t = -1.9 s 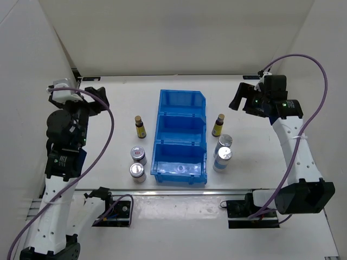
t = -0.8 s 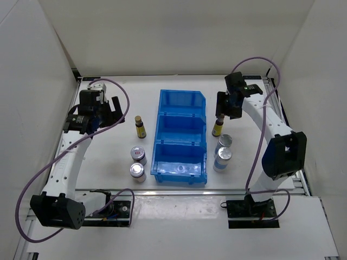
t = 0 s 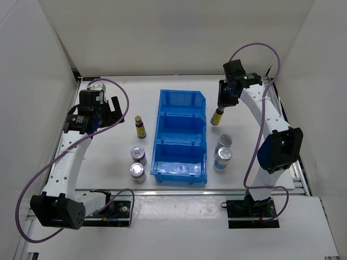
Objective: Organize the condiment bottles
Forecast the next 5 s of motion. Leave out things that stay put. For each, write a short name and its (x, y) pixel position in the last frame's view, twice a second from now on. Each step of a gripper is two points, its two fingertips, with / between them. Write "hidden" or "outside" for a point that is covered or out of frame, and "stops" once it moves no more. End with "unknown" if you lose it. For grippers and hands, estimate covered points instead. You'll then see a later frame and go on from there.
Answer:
small yellow-label bottle: (218, 115) (208, 100) (199, 102) (196, 104) stops
small yellow-label bottle: (140, 127) (140, 127) (140, 127) (140, 127) (140, 127) (140, 127) (140, 127) (140, 127) (140, 127) (147, 88) (168, 95)
robot's left gripper: (104, 121)/(123, 117) (105, 122)/(123, 117) (106, 123)/(124, 119) (104, 125)/(122, 119) (107, 128)/(124, 122) (129, 118)/(146, 115) (131, 121)/(142, 119) (134, 117)/(144, 116) (136, 120)/(142, 119) (138, 85)/(145, 83) (163, 87)/(169, 86)
robot's right gripper: (219, 105)/(225, 105) (204, 85)/(209, 85) (195, 94)/(200, 94) (191, 95)/(205, 93) (210, 87)/(232, 86) (224, 114)/(248, 112) (235, 133)/(259, 130) (237, 135)/(261, 133) (237, 137)/(261, 134) (237, 139)/(260, 137) (235, 146)/(258, 145)

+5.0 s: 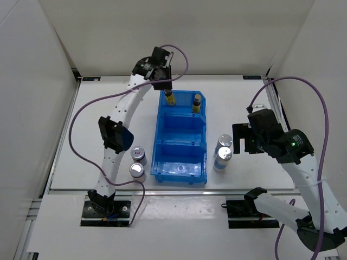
small yellow-label bottle: (196, 104) (196, 104) (196, 104) (196, 104) (196, 104) (196, 104) (196, 104) hidden (180, 89) (180, 89) (183, 92)
small yellow-label bottle: (169, 96) (171, 102) (170, 103) (170, 103) (170, 103) (170, 103) (168, 101) (161, 96) stops
tall silver-lid shaker with blue label: (223, 147) (223, 147) (223, 147) (223, 147) (223, 146) (224, 136) (210, 118) (193, 111) (190, 117) (190, 118) (191, 121)
blue three-compartment bin: (180, 137) (180, 137) (180, 137) (180, 137) (180, 137) (180, 137) (179, 134) (175, 127) (173, 124) (173, 124) (173, 127)
robot's left gripper: (164, 89)/(170, 88) (168, 97)/(174, 97) (163, 98)/(179, 98) (143, 90)/(162, 89) (114, 122)/(134, 122) (113, 131)/(132, 129) stops
robot's right gripper: (235, 146)/(258, 145) (234, 146)/(257, 144) (232, 144)/(255, 145) (221, 139)/(242, 141) (216, 140)/(233, 143) (220, 131)/(233, 133) (200, 113)/(213, 113) (185, 117)/(196, 116) (184, 119)/(196, 118) (184, 119)/(196, 118) (186, 124)/(198, 122)

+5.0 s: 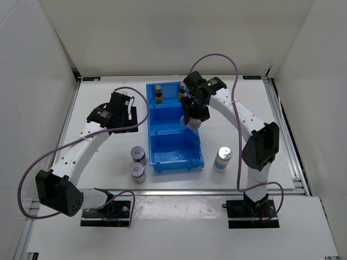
tall silver-lid shaker with blue label: (191, 121) (189, 120) (189, 119) (189, 119) (189, 120) (189, 121) (190, 122) (191, 120) (186, 117) stops
robot's right gripper: (186, 124)/(198, 122) (183, 121)/(195, 120) (185, 119)/(196, 118) (185, 119)/(196, 118) (181, 112)/(197, 110) (185, 116)/(202, 114) (185, 123)/(200, 120) (187, 122)/(199, 119) (182, 110)/(194, 108) (181, 114)/(194, 111) (188, 107)/(207, 104)

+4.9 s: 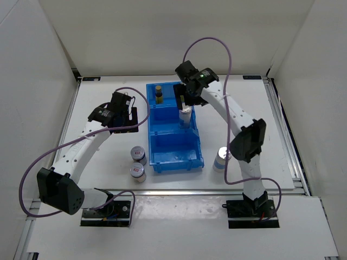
tall silver-lid shaker with blue label: (222, 159) (222, 159) (222, 159) (222, 155) (200, 126) (173, 115) (163, 116) stops
robot's left gripper: (114, 130)/(133, 129) (114, 130)/(133, 129) (114, 130)/(133, 129) (114, 130)/(133, 129) (114, 130)/(133, 129) (114, 130)/(133, 129) (114, 130)/(133, 129) (114, 130)/(133, 129) (128, 141)/(146, 140) (131, 149)/(149, 148) (126, 150)/(145, 147)
robot's right gripper: (183, 108)/(202, 105) (210, 139)/(230, 137) (211, 150)/(232, 152) (216, 154)/(229, 155) (200, 116)/(214, 117) (162, 109)/(174, 107) (160, 111)/(173, 108) (166, 90)/(185, 87) (208, 137)/(229, 136) (223, 146)/(245, 146) (226, 151)/(249, 150)

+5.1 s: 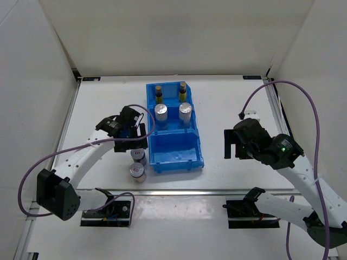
short silver-lid spice jar: (139, 155) (138, 155) (136, 136) (170, 137) (187, 140) (187, 144) stops
short silver-lid spice jar: (138, 172) (138, 172) (138, 172) (138, 172) (138, 172) (138, 172) (138, 172) (138, 172) (138, 172) (139, 167) (142, 131)
robot's left gripper: (126, 150)/(145, 148) (127, 158)/(145, 155) (127, 139)/(142, 136) (162, 123)/(177, 124) (179, 137)/(192, 140) (179, 141)/(193, 144) (177, 129)/(196, 133) (128, 148)/(148, 146) (127, 165)/(146, 161) (132, 170)/(146, 167) (135, 130)/(150, 128)
robot's right gripper: (226, 151)/(249, 150) (227, 151)/(249, 150) (227, 152)/(249, 150) (236, 146)/(260, 145) (241, 147)/(265, 147) stops

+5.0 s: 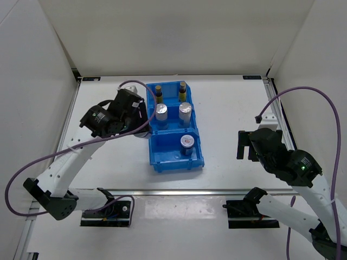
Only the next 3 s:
short silver-lid spice jar: (142, 131) (163, 148) (165, 152) stops
robot's left gripper: (135, 130)/(150, 128) (157, 144)/(172, 145) (159, 148)/(173, 150) (157, 142)/(176, 145) (90, 126)/(113, 121) (90, 139)/(113, 134) (90, 140)/(112, 135)

